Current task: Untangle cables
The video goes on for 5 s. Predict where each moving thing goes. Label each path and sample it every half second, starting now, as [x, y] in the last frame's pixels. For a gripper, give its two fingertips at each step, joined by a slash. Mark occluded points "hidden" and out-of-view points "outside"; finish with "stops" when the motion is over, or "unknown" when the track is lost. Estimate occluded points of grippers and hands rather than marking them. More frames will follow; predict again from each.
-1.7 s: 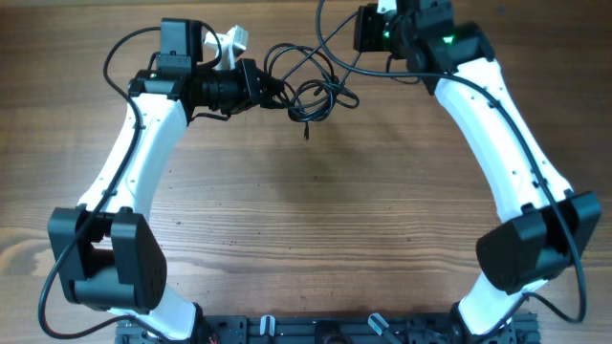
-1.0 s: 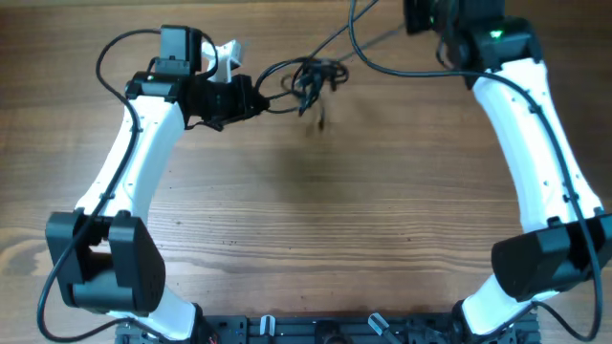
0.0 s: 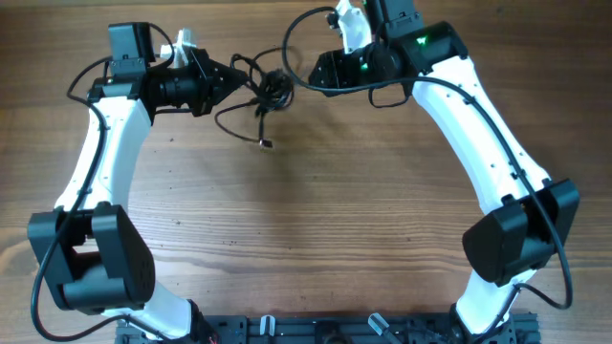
black cable 1: [256, 100] [249, 112] [242, 124] [240, 126] [240, 129] [256, 129] [281, 121] [289, 115] [282, 111] [266, 105] [273, 114]
black cable 2: [269, 92] [259, 106] [249, 120] [243, 123] [242, 128] [259, 123] [281, 109] [287, 103] [281, 104] [264, 108] [269, 120]
black cable 3: [271, 91] [260, 105] [250, 119] [243, 123] [242, 128] [259, 123] [279, 109] [285, 103] [279, 104] [263, 107] [268, 119]
robot's left gripper: [246, 78]/[246, 77] [247, 78]/[247, 78] [254, 84]/[256, 79] [213, 106]/[226, 101] [216, 109]/[233, 107] [215, 124]/[216, 124] [275, 86]/[276, 85] [279, 88]/[280, 87] [258, 110]/[258, 110] [218, 116]/[218, 116] [274, 85]/[274, 85]
robot's right gripper: [311, 81]/[332, 76] [288, 84]/[319, 90] [285, 97]/[290, 99] [340, 83]/[361, 91] [340, 83]/[362, 91] [334, 86]/[352, 91] [269, 89]/[288, 95] [274, 84]/[287, 90] [287, 88]/[288, 88] [455, 42]/[455, 43] [383, 62]/[387, 63]

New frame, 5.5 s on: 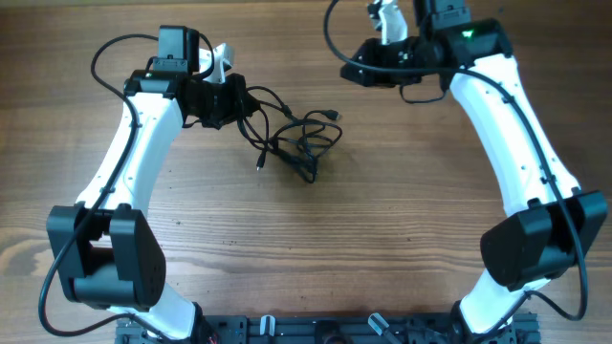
black cable 1: [295, 133] [295, 126] [295, 119] [318, 81] [335, 113] [359, 151] [359, 151] [360, 153] [359, 144] [348, 109] [326, 127]
black cable 2: [290, 139] [291, 129] [292, 120] [295, 97] [279, 126] [308, 148] [310, 148] [318, 148] [323, 140] [318, 106] [297, 121]
black cable 3: [287, 139] [288, 129] [290, 120] [287, 101] [270, 129] [298, 148] [301, 148] [313, 148] [320, 140] [315, 107] [294, 122]
robot's left gripper: [257, 106]/[258, 105] [253, 99]/[253, 99] [260, 105]/[260, 105] [200, 123]/[200, 123] [194, 119]/[198, 117] [255, 117]/[277, 114] [345, 144]/[366, 143] [346, 159]/[364, 152] [352, 156]/[353, 156] [319, 87]/[319, 87] [298, 107]/[298, 107]
robot's right gripper: [343, 73]/[347, 73] [281, 100]/[307, 102] [270, 107]/[284, 110] [365, 58]/[366, 58] [438, 78]/[439, 78] [440, 84]/[472, 101] [442, 81]/[476, 99] [441, 82]/[476, 98] [440, 82]/[474, 98] [332, 81]/[349, 71] [331, 75]/[332, 75]

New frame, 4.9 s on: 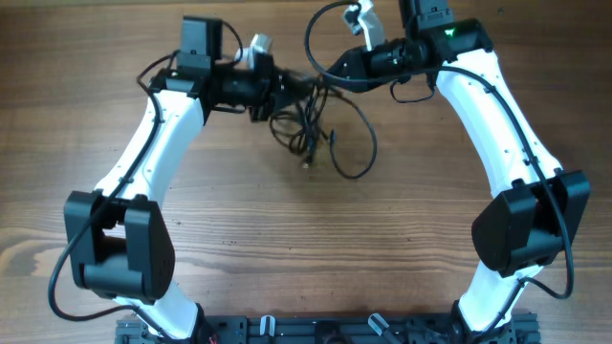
black cable 1: [330, 124] [309, 136] [300, 132] [292, 117] [260, 96] [249, 69] [237, 51] [220, 56] [281, 40] [301, 72] [301, 65]
black cable 2: [300, 118] [284, 129] [279, 127] [279, 128] [265, 127] [261, 120] [264, 113] [279, 114] stops
black cable 3: [297, 119] [281, 130] [276, 128] [275, 125] [263, 123] [258, 115] [260, 108] [277, 108] stops
robot's left gripper: [312, 89]/[312, 89] [271, 135]/[271, 135] [266, 110]/[266, 110] [221, 98]/[221, 98] [220, 12]/[220, 12] outside outside [239, 5]/[239, 5] [234, 20]/[234, 20] [254, 38]/[255, 38] [254, 88]/[256, 47]
robot's right gripper: [325, 78]/[330, 76] [288, 116]/[304, 96] [304, 92]/[304, 92] [413, 95]/[415, 96] [341, 62]/[365, 59] [305, 75]/[331, 72] [268, 91]/[297, 94] [313, 61]/[342, 63] [326, 71]/[334, 53] [293, 83]/[315, 61] [291, 55]/[291, 54]

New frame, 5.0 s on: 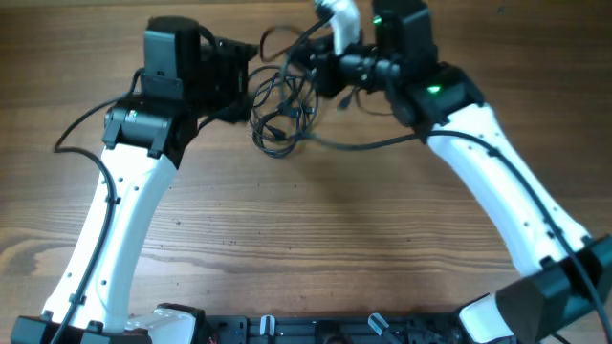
black cable 1: [301, 65] [550, 62] [600, 100] [583, 134] stops
black cable 2: [280, 114] [280, 114] [280, 114] [280, 114] [284, 111] [287, 98] [265, 84] [243, 70] [230, 62] stops
black cable 3: [280, 108] [280, 108] [280, 108] [280, 108] [285, 109] [289, 106] [268, 99] [247, 91] [234, 89] [232, 95] [230, 101]
robot's left gripper: [254, 88]/[256, 47] [221, 105]/[240, 56] [247, 100]/[275, 57] [252, 96]/[284, 86] [267, 90]/[282, 91] [282, 12]/[282, 12] outside outside outside outside outside
robot's right gripper: [291, 55]/[291, 54] outside outside [512, 21]/[543, 51] [480, 36]/[513, 63] [446, 43]/[477, 58] [332, 58]/[354, 50] [251, 86]/[284, 82] [205, 103]/[224, 97] [261, 105]/[261, 105] [233, 80]/[241, 69]

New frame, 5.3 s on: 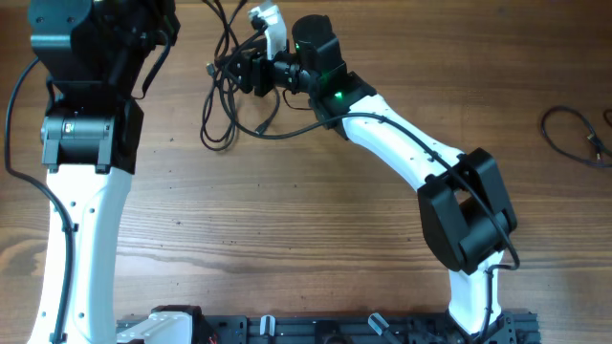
black cable 2: [234, 62] [244, 84] [243, 78] [243, 74] [248, 84] [384, 37] [505, 50] [570, 88] stops
black cable 3: [229, 105] [221, 104] [219, 105] [220, 105] [220, 105] [220, 105] [220, 105] [220, 105] [220, 105] [220, 105] [285, 74]
robot's left gripper: outside [162, 32]/[162, 32] [214, 41]/[214, 41] [212, 48]/[212, 48] [232, 55]/[232, 49] [176, 94]/[190, 41] [204, 93]/[239, 53] [232, 91]/[269, 55] [227, 84]/[268, 61] [110, 121]/[145, 84] [98, 127]/[130, 86]
robot's right gripper: [219, 62]/[233, 53] [288, 114]/[288, 114] [235, 89]/[241, 80] [239, 81]/[252, 61] [241, 79]/[244, 75] [369, 10]/[369, 10] outside [588, 77]/[593, 120] [546, 57]/[584, 86] [276, 60]/[309, 58] [215, 118]/[233, 120]

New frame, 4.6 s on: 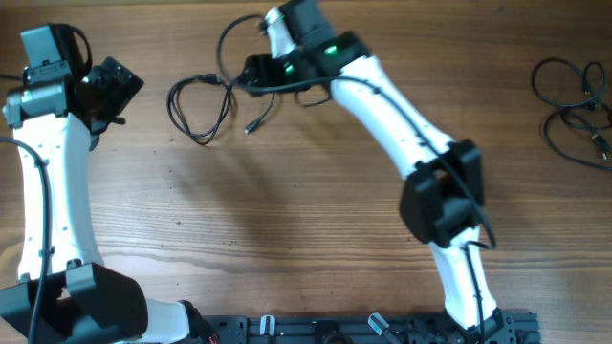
black cable 3: [220, 105] [302, 66] [383, 26] [453, 15] [504, 45] [555, 75] [555, 75] hidden [555, 75] stops
robot's left gripper: [99, 124]/[131, 84] [98, 127]/[130, 87] [98, 128]/[130, 87] [98, 128]/[130, 87] [98, 128]/[130, 87] [98, 128]/[130, 87] [98, 128]/[130, 87] [98, 128]/[130, 87] [98, 128]/[130, 87] [98, 128]/[130, 87] [97, 107]/[134, 69]
robot's right gripper: [240, 83]/[268, 80] [214, 113]/[229, 117] [265, 78]/[266, 78] [561, 1]/[561, 2] [558, 12]/[584, 45] [446, 32]/[497, 34] [451, 41]/[505, 49] [442, 113]/[509, 85] [415, 187]/[465, 169] [415, 187]/[460, 173] [415, 187]/[460, 173]

